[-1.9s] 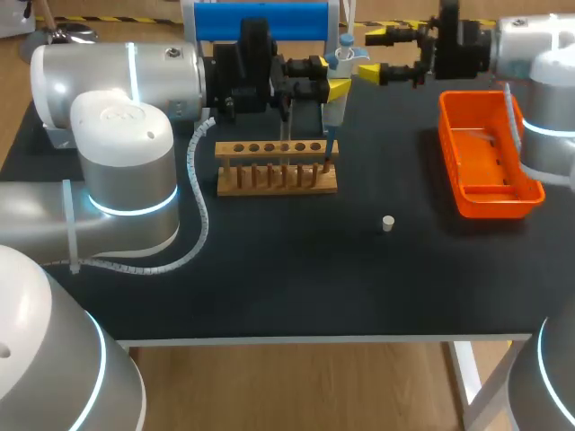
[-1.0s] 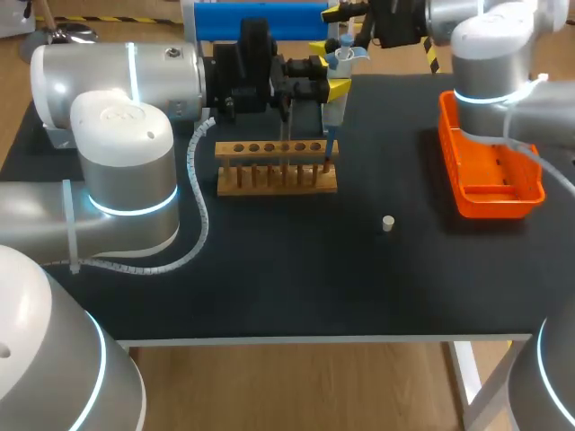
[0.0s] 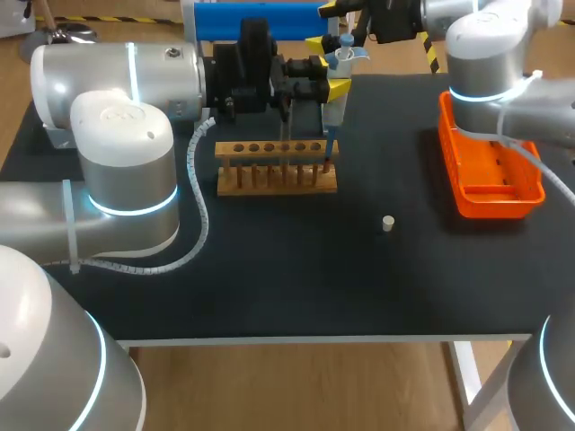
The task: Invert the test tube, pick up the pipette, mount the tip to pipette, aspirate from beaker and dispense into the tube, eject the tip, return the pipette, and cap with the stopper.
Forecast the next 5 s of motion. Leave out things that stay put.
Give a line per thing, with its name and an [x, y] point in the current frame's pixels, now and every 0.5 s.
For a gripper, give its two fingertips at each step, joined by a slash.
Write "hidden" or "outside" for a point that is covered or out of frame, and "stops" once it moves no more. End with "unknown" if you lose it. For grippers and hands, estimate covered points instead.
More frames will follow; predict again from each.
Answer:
white and blue pipette: [338, 89] [304, 77] [225, 63] [175, 49] [176, 37] [187, 28] [196, 26] [202, 26] hidden hidden hidden
robot's left gripper: [346, 70]/[350, 81] [318, 61]/[323, 71] [234, 46]/[241, 56] [169, 29]/[178, 38] [180, 18]/[190, 24] [188, 6]/[199, 11] [194, 3]/[205, 6] [198, 8]/[209, 10] [203, 10]/[215, 11] stops

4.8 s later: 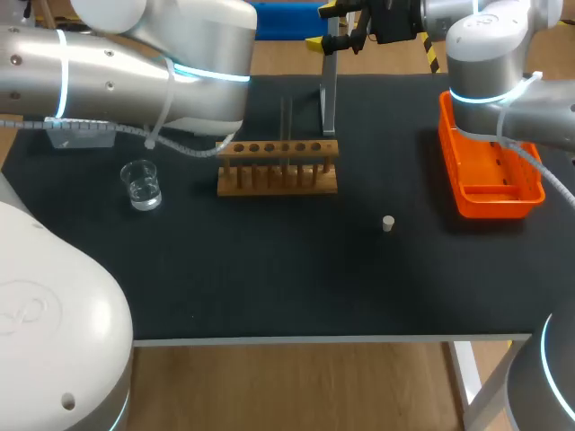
robot's left gripper: [207, 13]/[219, 13] [205, 14]/[216, 14] [206, 13]/[217, 14] [206, 15]/[218, 16] [207, 16]/[218, 16] [206, 8]/[218, 9] [208, 9]/[219, 10] [207, 12]/[219, 12] [200, 12]/[227, 12] [193, 6]/[235, 7] outside

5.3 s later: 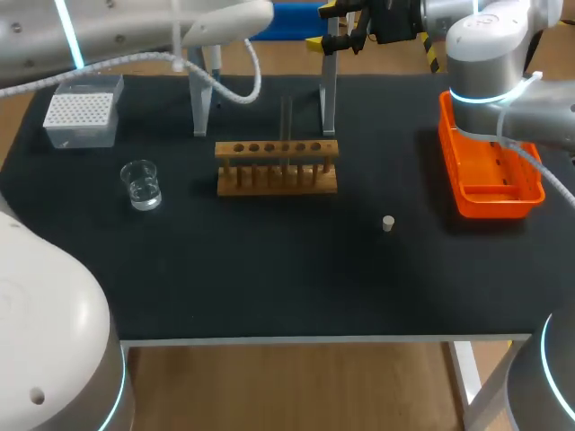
robot's left gripper: outside outside/[229, 1] [204, 6]/[233, 31] [210, 34]/[235, 62] [227, 54]/[247, 85] [235, 65]/[250, 97] [252, 67]/[263, 99] [266, 72]/[275, 103] [279, 84]/[289, 115] [286, 92]/[296, 122] [290, 97]/[300, 127]

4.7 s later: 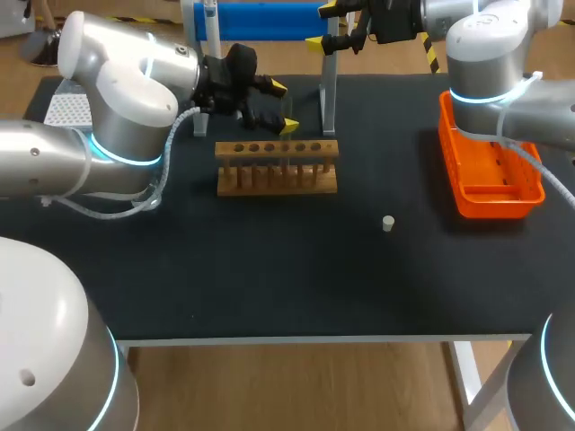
robot's left gripper: [287, 94]/[298, 123] [292, 99]/[301, 129] [297, 105]/[305, 134] stops
robot's right gripper: [305, 43]/[315, 15] [305, 43]/[315, 15] [305, 43]/[315, 15] [305, 43]/[315, 15] [305, 43]/[315, 15] [305, 43]/[315, 15] [305, 44]/[316, 16] [356, 74]/[364, 42] [415, 145]/[423, 110] [417, 213]/[425, 177] [404, 231]/[415, 197]

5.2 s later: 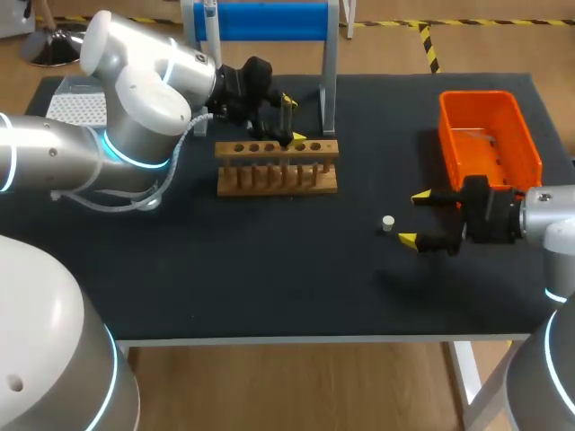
small white stopper: [388, 223] [388, 223] [388, 223] [388, 223] [388, 223] [388, 223] [388, 223] [386, 206] [382, 176] [378, 146] [362, 111]
robot's right gripper: [398, 236]/[409, 203] [388, 239]/[401, 208] [381, 239]/[394, 209] [379, 234]/[388, 214] [377, 231]/[386, 215] [378, 228]/[386, 215] [379, 227]/[385, 216] [381, 224]/[384, 219] [375, 202]/[377, 196] [372, 151]/[374, 144] [357, 115]/[358, 108]

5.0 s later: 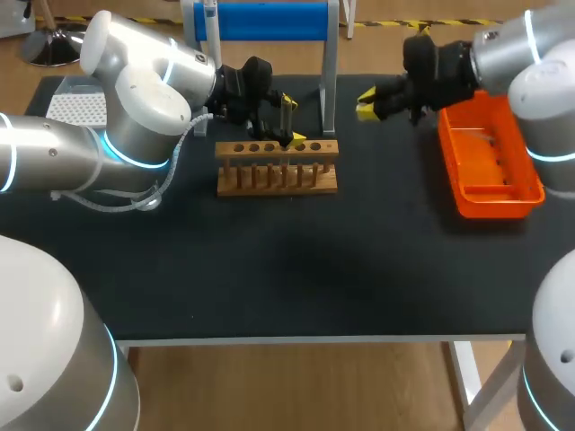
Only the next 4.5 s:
small white stopper: [361, 109] [339, 97] [319, 94] [303, 91] [295, 89] [289, 87] [286, 89] [286, 90] [285, 89] [286, 93]
robot's right gripper: [356, 113]/[357, 107] [335, 100]/[335, 94] [312, 99]/[311, 93] [299, 95]/[298, 89] [289, 92]/[289, 86] [284, 91]/[284, 85] [281, 94]/[281, 88] [280, 94]/[280, 89] [279, 93]/[279, 88] [281, 98]/[280, 92]

